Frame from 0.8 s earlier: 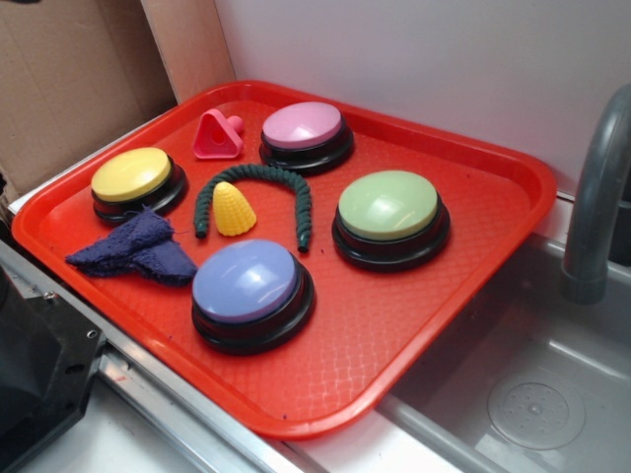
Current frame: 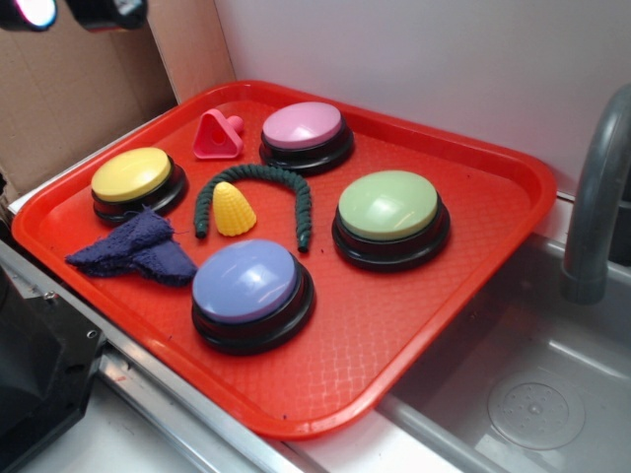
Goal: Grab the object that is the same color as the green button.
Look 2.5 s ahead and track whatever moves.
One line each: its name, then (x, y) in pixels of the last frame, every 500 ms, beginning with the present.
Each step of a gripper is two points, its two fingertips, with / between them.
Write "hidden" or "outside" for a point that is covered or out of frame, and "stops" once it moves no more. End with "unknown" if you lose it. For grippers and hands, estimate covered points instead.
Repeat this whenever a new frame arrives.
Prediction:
robot's right gripper: (56, 36)/(127, 33) (188, 110)/(268, 97) (250, 169)/(323, 160) (285, 197)/(354, 187) (299, 196)/(348, 189) (311, 199)/(336, 196)

